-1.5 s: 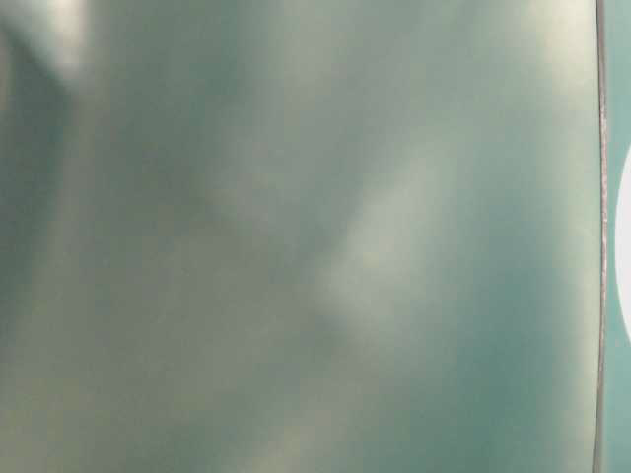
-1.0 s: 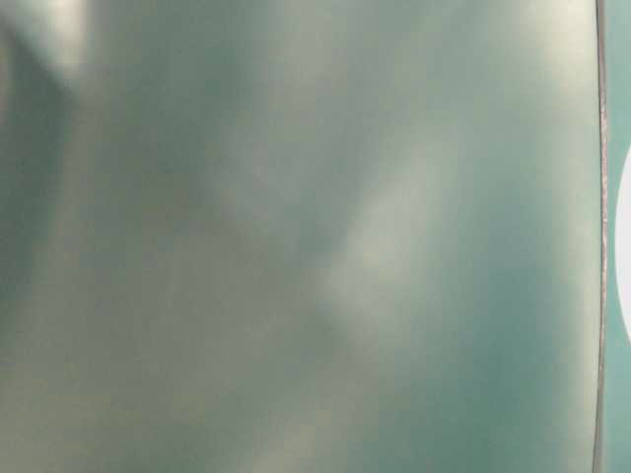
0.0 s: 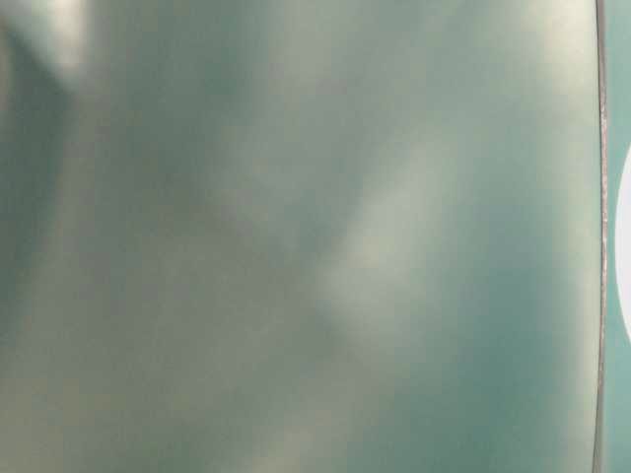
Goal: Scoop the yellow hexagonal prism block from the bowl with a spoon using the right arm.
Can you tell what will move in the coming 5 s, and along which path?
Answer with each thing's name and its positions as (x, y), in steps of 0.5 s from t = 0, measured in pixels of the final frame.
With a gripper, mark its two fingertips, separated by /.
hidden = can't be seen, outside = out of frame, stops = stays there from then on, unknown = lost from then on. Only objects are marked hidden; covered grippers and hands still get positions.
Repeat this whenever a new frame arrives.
red plastic spoon: hidden hidden hidden hidden hidden hidden hidden (552, 120) (571, 118) (597, 111) (614, 107)
robot's right gripper: outside outside outside outside outside outside outside/(535, 9) (499, 49)/(500, 66) (530, 86)/(528, 94) (563, 89)/(555, 98) (609, 96)/(595, 104)

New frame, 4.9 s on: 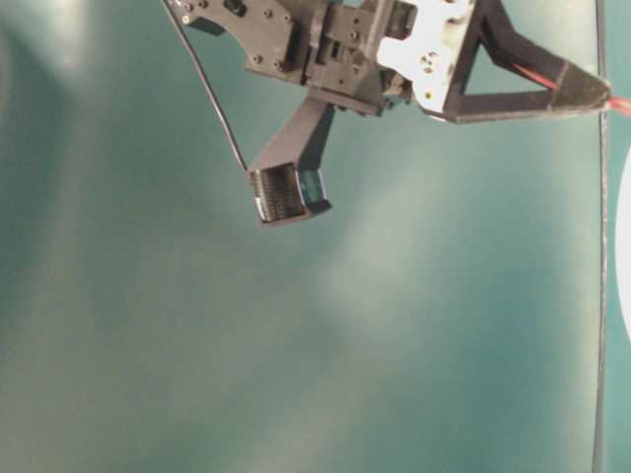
red plastic spoon: (613, 103) (614, 117) (615, 130) (617, 147) (619, 179) (618, 210) (601, 238) (583, 266) (555, 233) (571, 150) (584, 114)
robot's right gripper: (604, 93)/(590, 101) (627, 107)/(611, 113) outside/(623, 134) outside/(626, 171) (627, 209)/(610, 204) (618, 222)/(602, 215) (608, 236)/(595, 226) (576, 254)/(567, 243) (471, 204)/(479, 193) (506, 118)/(512, 109) (530, 100)/(531, 91)

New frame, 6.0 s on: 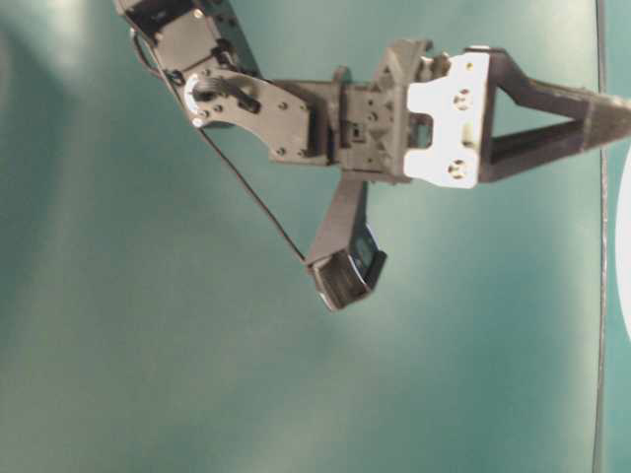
red plastic spoon: hidden (616, 183) (620, 201) (625, 230) hidden hidden hidden (619, 243) (624, 241) (609, 244) (595, 232)
yellow hexagonal block: hidden hidden hidden hidden hidden hidden hidden hidden hidden (614, 323) (596, 300)
robot's right gripper: outside/(620, 119) outside/(626, 181) (621, 248)/(612, 224) (611, 265)/(604, 240) (620, 266)/(612, 240) (613, 250)/(607, 226) (606, 255)/(602, 231) (585, 254)/(584, 232) (594, 255)/(591, 232) (564, 227)/(565, 210) (550, 183)/(552, 176)

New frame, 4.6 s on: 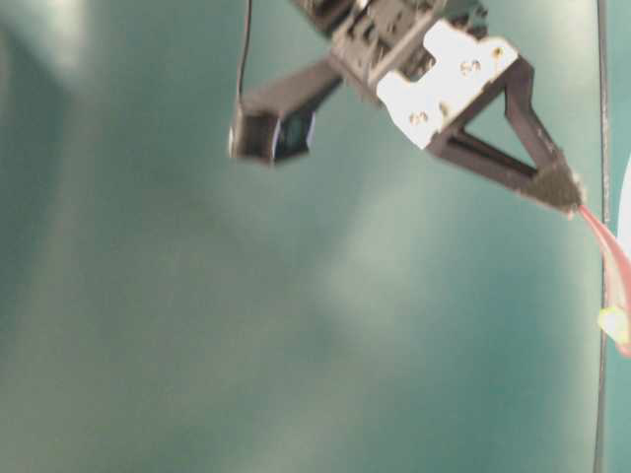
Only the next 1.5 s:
red plastic spoon: (604, 245) (593, 229) (593, 225) (499, 232)
yellow hexagonal block: (614, 323) (591, 294) (591, 290) (494, 298)
robot's right gripper: (555, 213)/(557, 199) (549, 183)/(551, 176) (549, 177)/(551, 172) (454, 181)/(461, 179)

